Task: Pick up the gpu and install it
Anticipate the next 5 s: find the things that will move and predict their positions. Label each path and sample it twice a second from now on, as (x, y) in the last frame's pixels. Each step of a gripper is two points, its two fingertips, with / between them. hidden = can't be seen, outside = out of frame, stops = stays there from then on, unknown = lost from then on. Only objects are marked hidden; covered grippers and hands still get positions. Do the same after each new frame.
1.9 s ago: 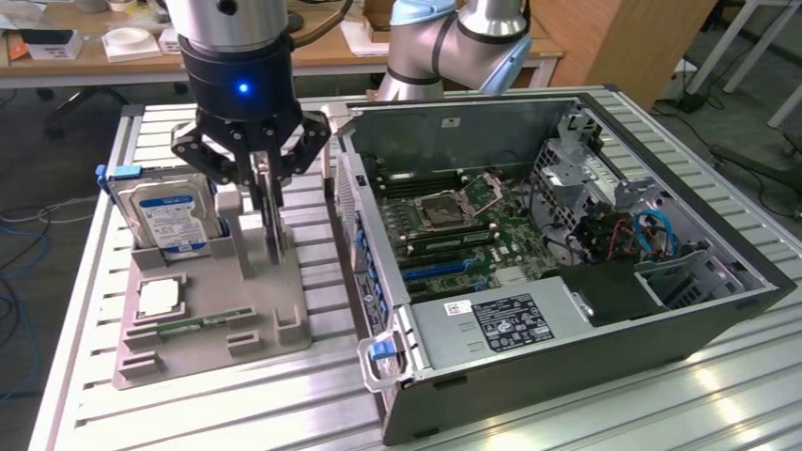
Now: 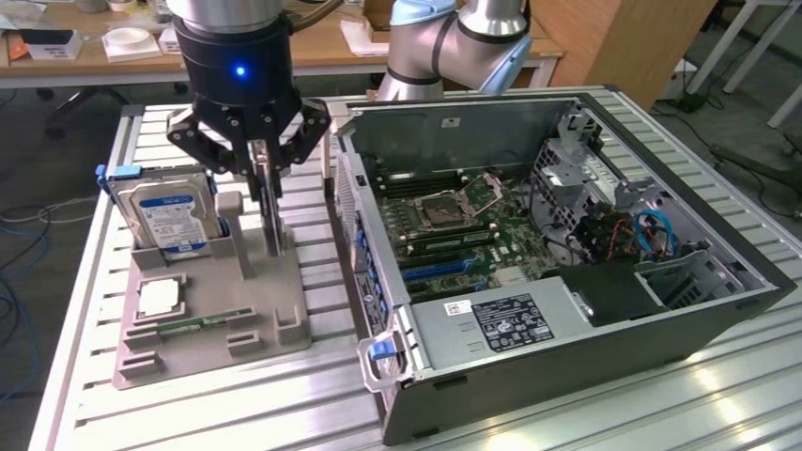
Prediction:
graphics card: (268, 207) (267, 203) (266, 200) (265, 195) (264, 187) (264, 180) (262, 172) (261, 163) (259, 155) (262, 148) (284, 146)
gripper: (275, 198)/(259, 200) (275, 195)/(258, 198) (275, 192)/(258, 194) (274, 189)/(257, 191) (273, 184)/(256, 186) (272, 175)/(254, 178) (271, 166)/(252, 168) (269, 155)/(250, 158) (268, 147)/(249, 149) (268, 147)/(249, 149) (282, 146)/(264, 148)

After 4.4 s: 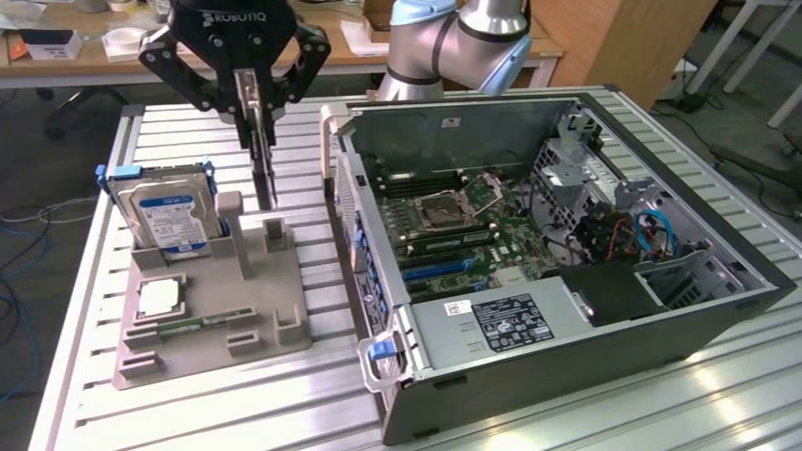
graphics card: (258, 148) (280, 147) (301, 145) (322, 144) (345, 142) (369, 141) (392, 140) (414, 138) (432, 136) (449, 134) (466, 132)
gripper: (268, 147)/(249, 149) (278, 146)/(260, 148) (299, 145)/(281, 147) (323, 143)/(305, 145) (347, 141)/(330, 143) (370, 139)/(353, 141) (391, 137)/(375, 139) (413, 135)/(398, 137) (435, 134)/(419, 136) (451, 132)/(436, 134) (468, 131)/(454, 133)

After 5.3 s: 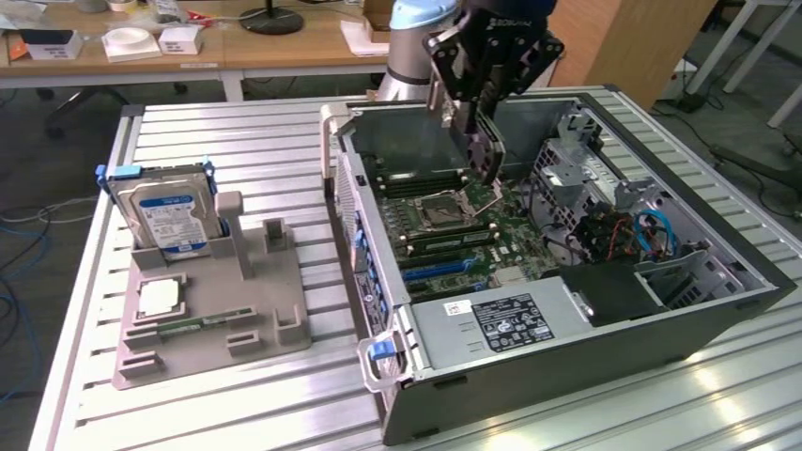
graphics card: (476, 130) (491, 129) (504, 128) (511, 126) (518, 125) stops
gripper: (477, 130)/(463, 132) (493, 129)/(479, 131) (509, 128)/(495, 130) (525, 127)/(512, 128) stops

